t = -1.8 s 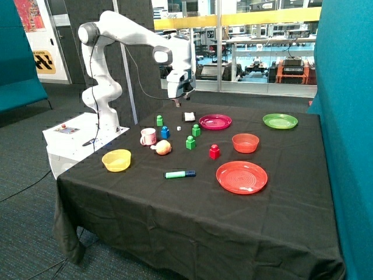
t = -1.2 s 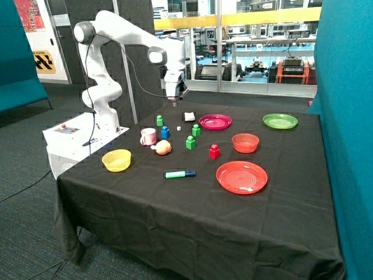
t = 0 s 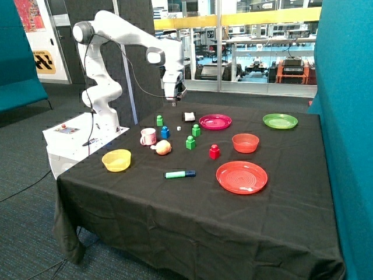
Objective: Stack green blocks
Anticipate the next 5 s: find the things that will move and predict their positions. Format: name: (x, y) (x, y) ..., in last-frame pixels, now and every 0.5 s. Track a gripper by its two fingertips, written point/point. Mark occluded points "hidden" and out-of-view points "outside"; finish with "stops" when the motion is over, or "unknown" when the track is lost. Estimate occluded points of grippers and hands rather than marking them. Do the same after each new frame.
gripper: (175, 106)/(179, 102) (175, 106)/(178, 103) (173, 107)/(175, 103) (169, 108)/(170, 104) (166, 107)/(167, 103) (168, 107)/(167, 104) (166, 111)/(165, 108) (164, 113)/(163, 110) (161, 114)/(160, 110) (160, 116)/(159, 112) (159, 118)/(158, 114)

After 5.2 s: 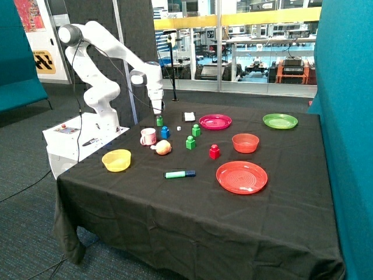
green toy block: (160, 121) (160, 121) (160, 121) (160, 121) (160, 121) (161, 119) (163, 113) (167, 109) (171, 107) (176, 105) (182, 106)
gripper: (159, 119)/(158, 115) (159, 119)/(158, 116) (159, 119)/(159, 116) (159, 120)/(159, 117) (159, 120)/(159, 118) (160, 118)/(160, 117) (163, 112)/(163, 110) (166, 107)/(166, 106) (170, 104)/(170, 102) (175, 101)/(175, 100) (182, 100)/(183, 99)

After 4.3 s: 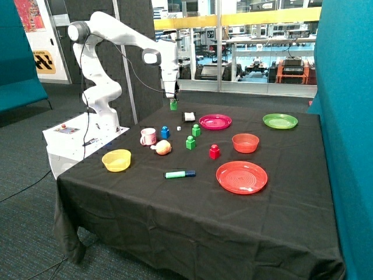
green toy block: (173, 105) (179, 106) (185, 106) (190, 109) (193, 113) (194, 118) (195, 119) stops
gripper: (173, 102)/(173, 101) (179, 101)/(179, 99) (185, 102)/(186, 101) (190, 106)/(190, 104) (193, 111)/(194, 109) (194, 115)/(194, 113) (194, 116)/(195, 114) stops

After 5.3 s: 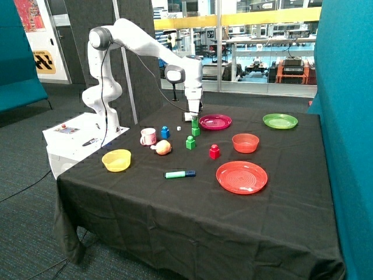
gripper: (195, 119)/(194, 117) (195, 121)/(194, 119) (195, 121)/(195, 119) (196, 121)/(196, 119) (196, 121)/(196, 116) (195, 117)/(195, 113) (191, 116)/(192, 110) (185, 119)/(187, 114) (182, 122)/(184, 118) (181, 125)/(183, 121) (181, 129)/(183, 126)

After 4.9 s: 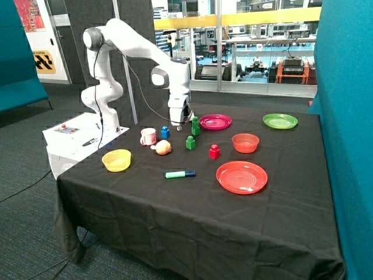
green toy block: (191, 143) (191, 143) (191, 143) (191, 143) (191, 143) (191, 143) (191, 143) (191, 143) (190, 140) (189, 132) (188, 123)
gripper: (181, 129)/(183, 125) (182, 133)/(184, 129) (184, 136)/(185, 133) (186, 137)/(188, 133) (186, 139)/(188, 135) (188, 140)/(189, 136) (188, 140)/(190, 137) (188, 140)/(189, 138) (188, 138)/(189, 135) (187, 129)/(188, 127) (187, 119)/(188, 117)

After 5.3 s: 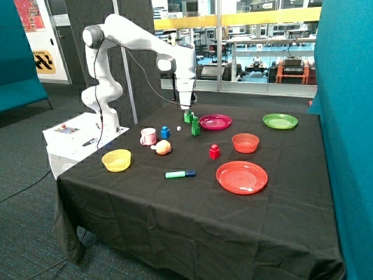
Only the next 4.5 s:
green toy block: (188, 117) (190, 112) (191, 109) (191, 110) (192, 111) (193, 111) (194, 112) (195, 113) stops
gripper: (187, 113)/(188, 111) (188, 108)/(188, 107) (190, 107)/(190, 105) (191, 108)/(190, 106) (192, 109)/(191, 107) (193, 109)/(192, 107) (193, 109)/(193, 108) stops

